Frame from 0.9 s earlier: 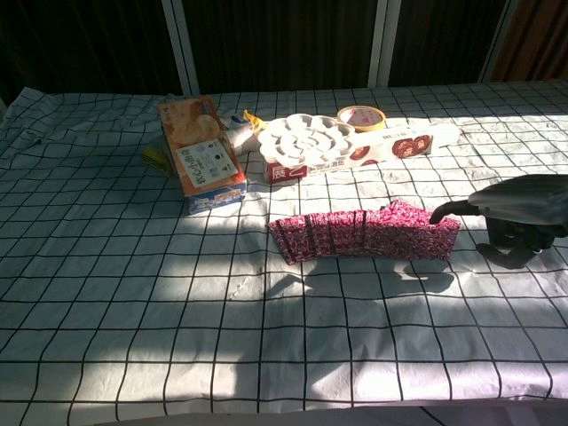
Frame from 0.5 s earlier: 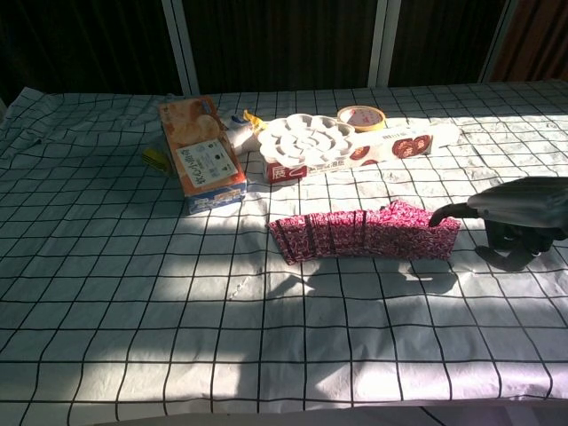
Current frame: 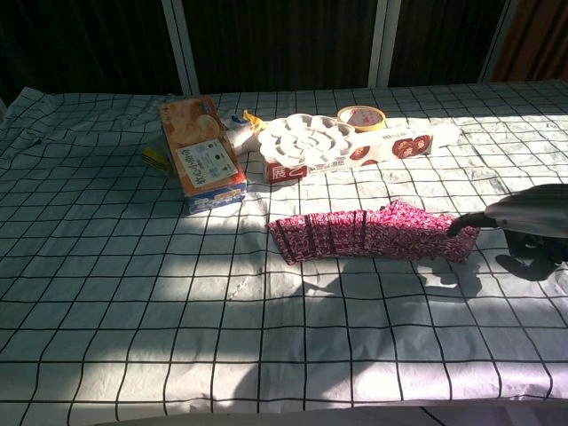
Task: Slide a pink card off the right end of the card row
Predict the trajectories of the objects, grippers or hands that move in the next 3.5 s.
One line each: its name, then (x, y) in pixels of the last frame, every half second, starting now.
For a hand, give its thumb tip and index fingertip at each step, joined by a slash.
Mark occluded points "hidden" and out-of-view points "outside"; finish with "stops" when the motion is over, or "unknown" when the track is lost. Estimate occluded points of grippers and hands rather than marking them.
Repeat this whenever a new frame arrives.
pink patterned card: (450, 239) (506, 267) (507, 272) stops
pink patterned card: (414, 223) (414, 223) (414, 223) (414, 223) (451, 217) (493, 212) (502, 214) (502, 214)
five-fingered robot hand: (498, 258)/(450, 234) (566, 293)/(503, 264) (517, 250)/(461, 222) (456, 254)/(413, 227) (487, 242)/(444, 217) (524, 231)/(481, 208) (532, 202)/(477, 162) outside

